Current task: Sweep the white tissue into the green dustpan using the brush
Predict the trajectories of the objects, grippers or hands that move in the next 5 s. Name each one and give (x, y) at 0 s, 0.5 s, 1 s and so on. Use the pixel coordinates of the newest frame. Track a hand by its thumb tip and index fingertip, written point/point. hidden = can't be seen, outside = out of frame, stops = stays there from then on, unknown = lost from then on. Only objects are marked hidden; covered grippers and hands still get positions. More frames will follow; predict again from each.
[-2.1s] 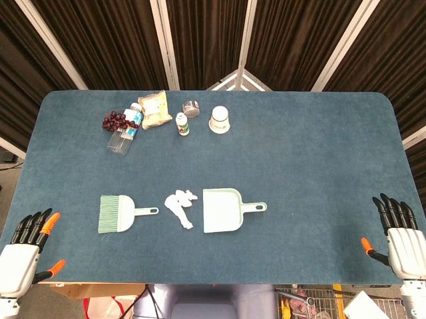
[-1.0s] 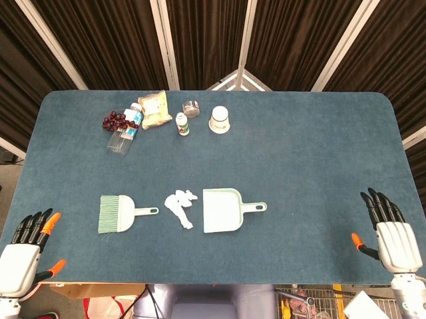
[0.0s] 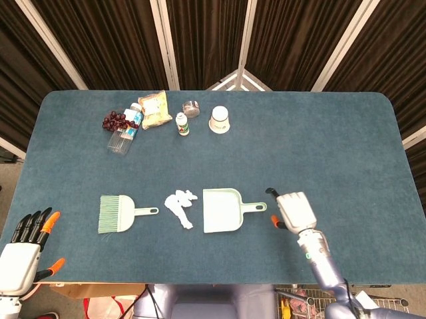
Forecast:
left robot hand: (64, 259)/(59, 213) (65, 259)/(61, 213) (67, 259)/(63, 213) (74, 255)/(71, 209) (95, 240)/(97, 198) (123, 226)/(127, 195) (144, 218)/(148, 198) (141, 217)/(145, 199) (143, 217)/(146, 203) (145, 218)/(146, 206) (149, 215)/(149, 206)
right robot hand: (272, 217)/(267, 191) (258, 219)/(252, 195) (259, 217)/(256, 199) (257, 214)/(256, 200) (255, 213)/(253, 199) (255, 211)/(253, 196) stops

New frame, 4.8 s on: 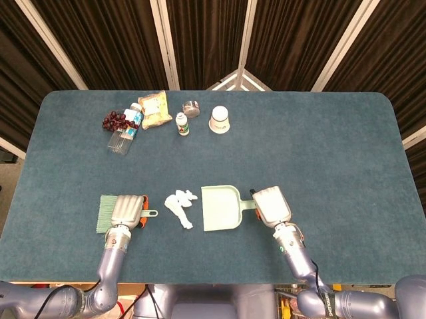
green hand brush: (122, 214) (133, 207) (153, 202) (173, 203) (186, 202) (206, 199) (204, 189) (191, 184) (185, 186) (173, 194) (191, 198)
long twisted white tissue: (178, 211) (178, 211) (178, 211) (178, 211) (181, 213) hidden (198, 212) (196, 212) (195, 212) (194, 210) (201, 211)
small crumpled white tissue: (186, 198) (186, 198) (186, 198) (186, 198) hidden hidden (205, 196) (203, 194) (204, 194) (203, 196) hidden
left robot hand: (145, 217)/(146, 208) (154, 211)/(155, 202) (169, 208)/(169, 199) (187, 209)/(187, 200) (199, 207)/(199, 197) (220, 205)/(219, 194) (215, 198)/(214, 186) (201, 191)/(200, 180) (192, 194)/(192, 183) (181, 199)/(181, 188) (201, 204)/(201, 193)

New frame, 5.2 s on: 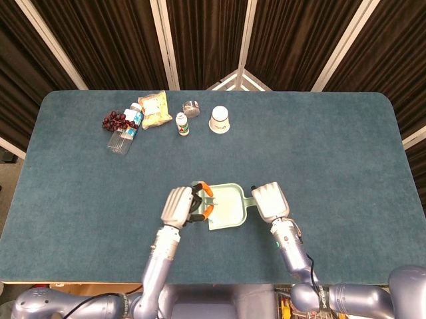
green hand brush: (201, 200) (222, 200) (226, 193) (214, 181) (203, 184) (195, 182) (181, 181) (159, 193) (156, 203) (162, 215) (162, 215)
long twisted white tissue: (204, 212) (224, 213) (224, 213) stops
small crumpled white tissue: hidden (233, 199) (232, 198) (223, 199) stops
left robot hand: (212, 206)/(212, 195) (232, 209)/(233, 198) (234, 205)/(235, 194) (219, 194)/(220, 182) (206, 197)/(208, 186) (198, 196)/(199, 184) (185, 194)/(188, 183) (160, 202)/(165, 184) (144, 202)/(151, 157) (126, 209)/(125, 159) (89, 251)/(86, 200)
right robot hand: (258, 206)/(254, 191) (259, 206)/(254, 191) (261, 205)/(256, 190) (261, 206)/(256, 190) (261, 207)/(257, 191) (264, 206)/(254, 178) (275, 203)/(263, 167) (276, 202)/(264, 167) (275, 203)/(262, 167) (279, 208)/(267, 171) (312, 228)/(308, 191)

